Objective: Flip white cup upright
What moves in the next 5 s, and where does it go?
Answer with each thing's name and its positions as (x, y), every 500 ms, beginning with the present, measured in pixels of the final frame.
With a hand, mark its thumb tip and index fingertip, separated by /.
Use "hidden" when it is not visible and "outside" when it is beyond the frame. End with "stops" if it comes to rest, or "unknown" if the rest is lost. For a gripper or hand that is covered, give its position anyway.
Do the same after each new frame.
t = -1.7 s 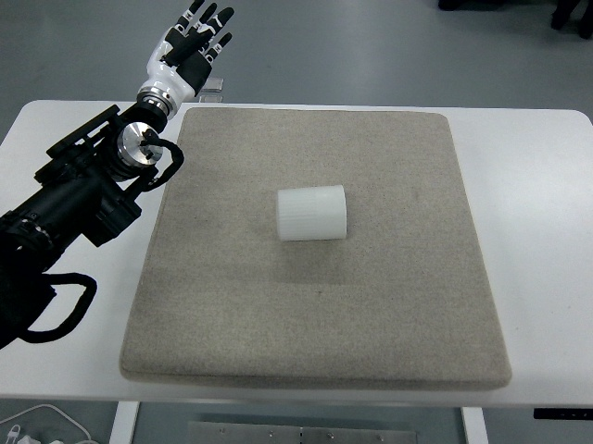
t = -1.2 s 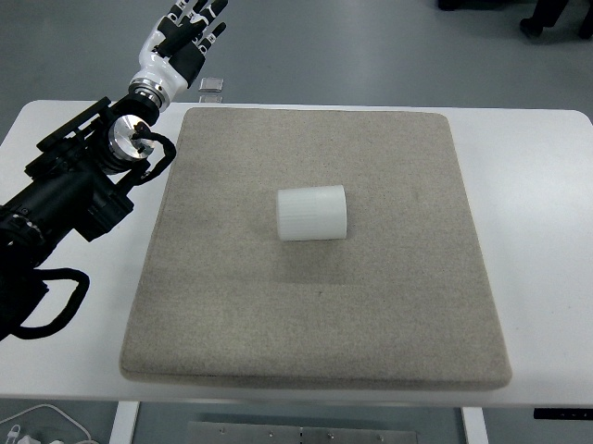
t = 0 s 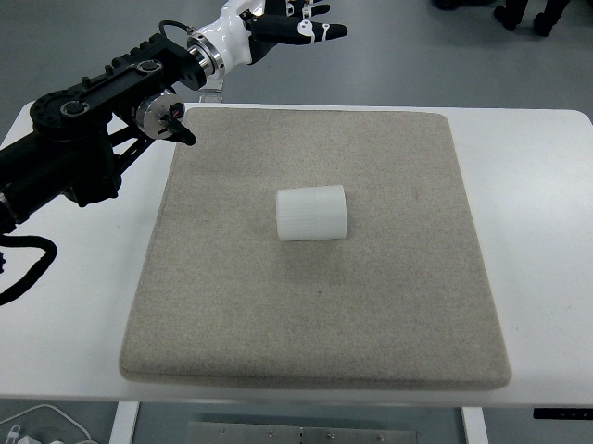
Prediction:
white cup: (312, 214) (312, 214) (312, 214) (312, 214) (312, 214) (312, 214) (312, 213) (312, 212) (309, 212) (305, 207) (308, 187)
black and white robot hand: (346, 31)/(324, 0) (354, 98)/(369, 25) (328, 170)/(358, 107) (325, 190)/(355, 129) (323, 211)/(352, 152) (319, 229)/(348, 172) (316, 234)/(346, 179) (321, 236)/(352, 184) (324, 237)/(355, 192) (320, 233)/(349, 192) (325, 213)/(352, 171)

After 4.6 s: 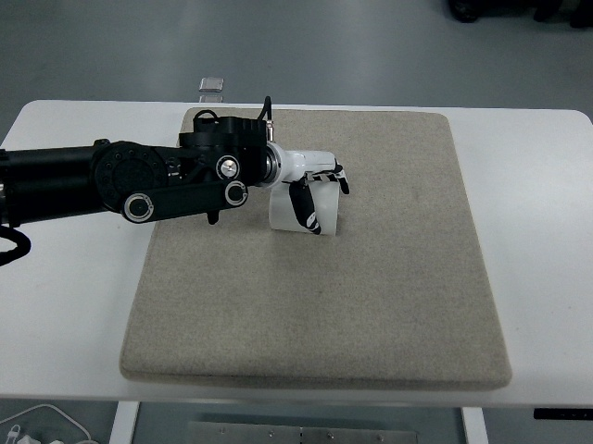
white cup: (304, 206) (309, 182) (298, 143) (285, 109) (304, 121) (304, 99) (306, 97) (300, 107) (307, 142) (305, 155) (301, 162)
black and white robot hand: (319, 232)/(347, 192) (326, 207)/(353, 165) (317, 168)/(341, 122) (305, 130)/(323, 81) (321, 128)/(333, 81) (315, 103)/(321, 52) (312, 102)/(313, 48) (305, 114)/(301, 58) (314, 152)/(314, 98) (314, 165)/(313, 113) (311, 173)/(309, 122)

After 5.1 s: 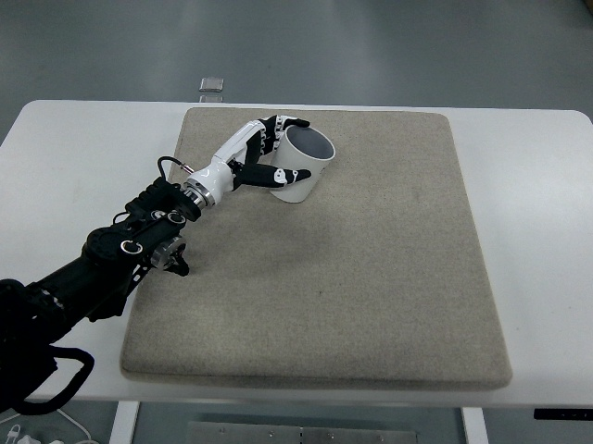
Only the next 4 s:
white cup: (300, 164) (302, 159) (308, 151) (305, 152) (303, 154) stops
black and white robot hand: (310, 174)/(309, 123) (311, 169)/(309, 118) (315, 163)/(304, 93) (290, 109)/(266, 62) (264, 54)/(228, 31) (238, 0)/(190, 0) (222, 33)/(193, 21) (224, 42)/(205, 30) (221, 43)/(200, 36)

